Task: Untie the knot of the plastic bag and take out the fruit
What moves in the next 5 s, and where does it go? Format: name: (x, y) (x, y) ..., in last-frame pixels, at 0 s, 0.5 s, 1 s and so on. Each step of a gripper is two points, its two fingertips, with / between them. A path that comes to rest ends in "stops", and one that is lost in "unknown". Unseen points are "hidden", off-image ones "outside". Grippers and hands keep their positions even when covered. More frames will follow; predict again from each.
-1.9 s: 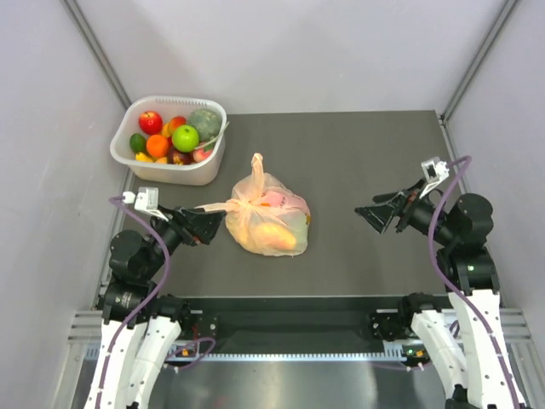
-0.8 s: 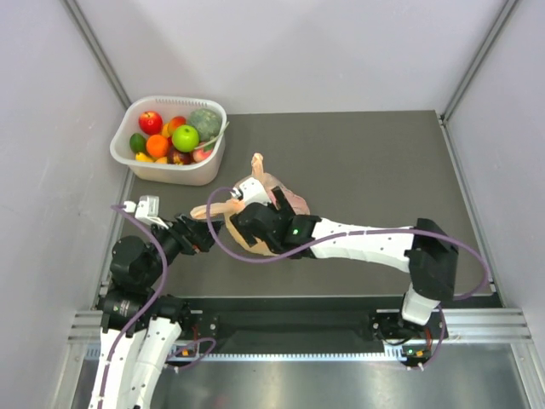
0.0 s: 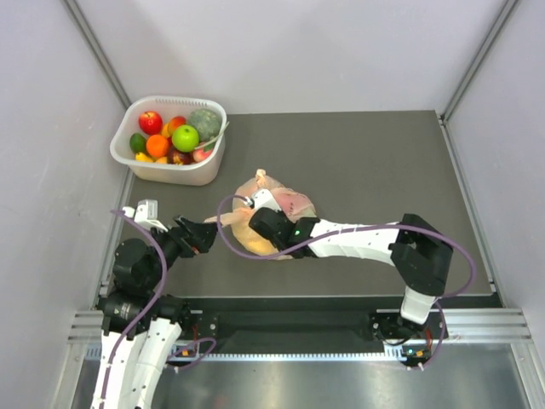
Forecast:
translucent orange plastic bag: (272, 216) (286, 218) (289, 221) (294, 221) (297, 222) (299, 222) (301, 218) (303, 214) (298, 215) (299, 214) (304, 206)
yellow banana bunch: (268, 241) (294, 243) (298, 243) (304, 243) (307, 243) (307, 244) (308, 239) (310, 234) (305, 237) (305, 236) (306, 228)
robot's left gripper: (199, 226)/(219, 222) (209, 227)/(227, 219) (232, 218)/(254, 213) (244, 216)/(269, 216) (260, 215)/(279, 217) (271, 214)/(271, 214) (266, 215)/(266, 215) (251, 209)/(251, 209) (251, 210)/(251, 210) (251, 210)/(251, 210) (246, 207)/(246, 207)
robot's right gripper: (277, 228)/(281, 226) (306, 221)/(311, 217) (315, 218)/(334, 207) (322, 216)/(344, 205) (314, 221)/(334, 208) (311, 225)/(327, 213) (318, 215)/(318, 215) (356, 211)/(357, 211) (315, 218)/(339, 209) (326, 210)/(352, 206) (360, 204)/(391, 213)

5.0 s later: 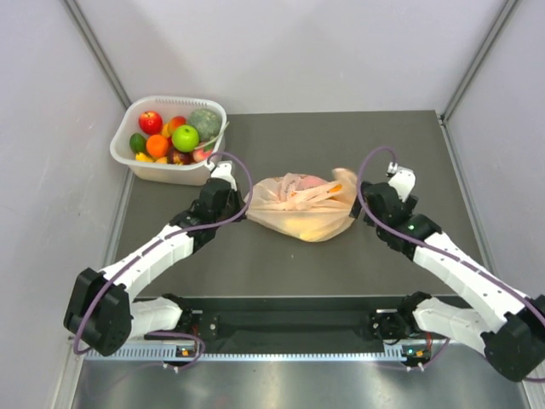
translucent orange plastic bag: (304, 205) (295, 207) (295, 207) (295, 207) (295, 207) (294, 207) (291, 208) (288, 209) (287, 209) (289, 204) (313, 180)
red apple: hidden hidden hidden hidden hidden (295, 190) (295, 191) (295, 192) (295, 192) (297, 189) (329, 184)
yellow banana bunch: (306, 227) (298, 222) (298, 222) (298, 222) (298, 222) (298, 222) (298, 224) (298, 224) (298, 224) (299, 223) (310, 205)
small pineapple: hidden hidden hidden hidden hidden (278, 204) (277, 205) (276, 205) (276, 205) (277, 204) (297, 182)
red round fruit: hidden hidden hidden hidden hidden hidden hidden hidden hidden (282, 187) (315, 164)
robot's left gripper: (245, 206)/(245, 206) (233, 204)/(249, 201) (260, 198)/(280, 202) (287, 188)/(311, 202) (303, 200)/(303, 200) (256, 198)/(256, 198) (230, 212)/(230, 212) (220, 211)/(220, 211) (217, 211)/(217, 211) (219, 206)/(219, 206) (245, 195)/(245, 195)
robot's right gripper: (360, 204)/(391, 214) (359, 207)/(387, 216) (345, 220)/(364, 219) (339, 222)/(355, 219) (340, 221)/(353, 218) (346, 218)/(366, 216) (362, 177)/(394, 170) (299, 180)/(324, 159) (288, 201)/(307, 179) (314, 158)/(314, 158) (344, 118)/(344, 118)

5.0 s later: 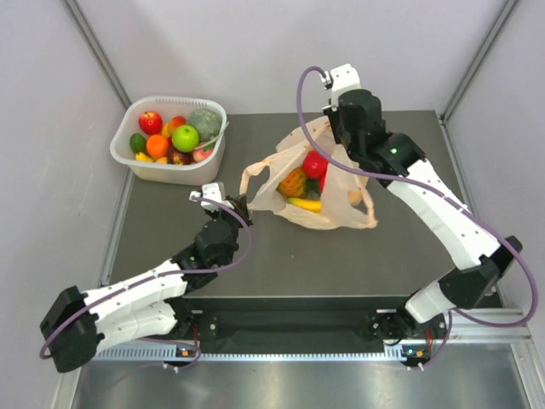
translucent orange plastic bag: (313, 180) (311, 198) (311, 204) stops
red apple: (329, 183) (334, 218) (329, 230) (324, 231) (325, 232) (325, 233) (325, 233) (325, 233) (325, 231) (324, 231) (319, 232)
robot's left gripper: (243, 195)/(243, 195) (235, 189)/(235, 189) (231, 198)/(255, 197) (276, 235)/(295, 248) (270, 231)/(293, 242) (279, 226)/(302, 240) (315, 238)/(323, 243) (316, 225)/(326, 228) (317, 223)/(342, 229) (315, 224)/(341, 227) (318, 229)/(337, 232)
robot's right gripper: (343, 118)/(343, 118) (332, 176)/(332, 176) (329, 189)/(329, 189) (326, 195)/(326, 195) (323, 190)/(324, 189) (322, 191)/(323, 190) stops

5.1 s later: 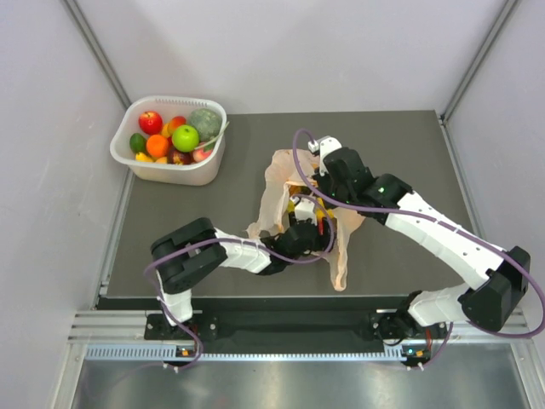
red apple: (318, 232) (297, 239) (223, 189) (167, 114) hidden hidden (137, 152) stops
robot's left gripper: (314, 230)/(335, 234) (288, 236)/(308, 242) (225, 190)/(251, 190) (157, 112)/(180, 99) (140, 118)/(160, 104) (136, 135)/(159, 116) (217, 171)/(241, 164) (290, 242)/(307, 260) (303, 237)/(321, 254) (308, 205)/(322, 224) (308, 214)/(319, 232)

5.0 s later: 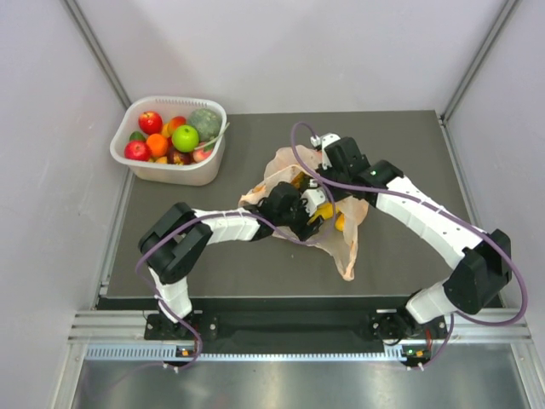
yellow banana bunch: (315, 211) (315, 211) (314, 211) (314, 211) (311, 210) (313, 210) (321, 211) (320, 212) (311, 216) (298, 222) (281, 201)
robot's left gripper: (308, 213)/(319, 231) (305, 211)/(317, 230) (311, 213)/(320, 227) (312, 230)/(312, 230) (298, 223)/(306, 235) (299, 212)/(319, 233) (311, 199)/(325, 224) (314, 205)/(324, 229) (309, 218)/(317, 236) (298, 230)/(308, 247) (290, 235)/(299, 252)
robot's right gripper: (327, 193)/(327, 193) (321, 192)/(321, 192) (323, 189)/(323, 189) (320, 187)/(320, 187) (313, 183)/(313, 183) (319, 184)/(319, 184) (338, 180)/(338, 180) (335, 182)/(335, 182) (326, 184)/(326, 184) (323, 181)/(323, 181) (322, 174)/(322, 174)

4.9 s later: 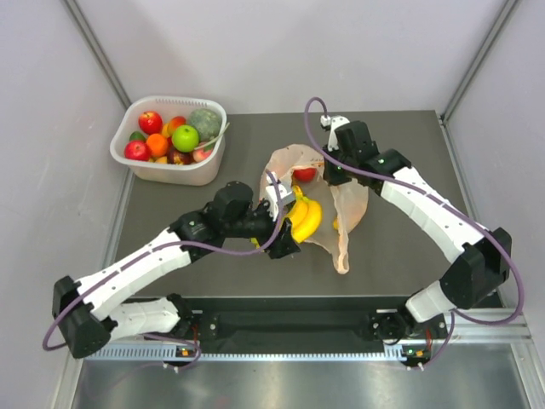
translucent orange plastic bag: (313, 199) (313, 199) (313, 199) (313, 200) (313, 201) (313, 201) (313, 200) (313, 197) (312, 207) stops
yellow banana bunch: (292, 222) (244, 134) (198, 73) (173, 51) (167, 79) (163, 110) (165, 120) stops
robot's left gripper: (290, 232)/(301, 249) (247, 174)/(264, 193) (196, 81)/(220, 79) (176, 57)/(199, 50) (173, 91)/(192, 79) (174, 115)/(185, 99) (170, 121)/(184, 97) (245, 154)/(262, 148) (321, 227)/(332, 247) (304, 232)/(305, 233) (300, 218)/(310, 219)
robot's right gripper: (325, 176)/(325, 176) (322, 177)/(322, 177) (323, 177)/(323, 177) (321, 183)/(321, 183) (315, 189)/(315, 189) (313, 189)/(313, 189) (314, 190)/(315, 189) (317, 178)/(318, 177) (306, 198)/(306, 198) (305, 207)/(305, 207) (307, 208)/(308, 208)

